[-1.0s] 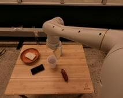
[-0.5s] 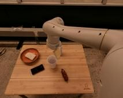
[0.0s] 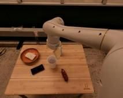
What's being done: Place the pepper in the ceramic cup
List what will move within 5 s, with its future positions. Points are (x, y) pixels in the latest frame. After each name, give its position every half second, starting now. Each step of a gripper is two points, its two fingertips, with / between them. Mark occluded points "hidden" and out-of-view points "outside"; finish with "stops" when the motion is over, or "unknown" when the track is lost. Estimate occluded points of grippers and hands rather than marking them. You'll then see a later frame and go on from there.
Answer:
robot's right gripper: (58, 60)/(47, 50) (58, 60)/(47, 50) (58, 60)/(47, 50) (58, 60)/(47, 51) (62, 63)/(48, 56) (66, 70)/(52, 64) (68, 75)/(54, 70) (70, 75)/(57, 71) (69, 75)/(58, 70) (69, 76)/(58, 72) (68, 77)/(58, 74)

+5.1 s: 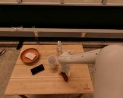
dark red pepper: (64, 76) (64, 74) (65, 69) (64, 62) (59, 56) (57, 55) (54, 54) (53, 55) (53, 58) (52, 60) (52, 60)
robot's right gripper: (68, 77)/(59, 74) (65, 73)/(64, 73) (65, 68)/(64, 67) (65, 61)/(64, 61) (60, 55)/(59, 55) (57, 54)/(57, 53) (57, 54)/(54, 53) (59, 56)/(50, 52) (60, 57)/(48, 52) (61, 56)/(49, 51) (61, 55)/(50, 49)

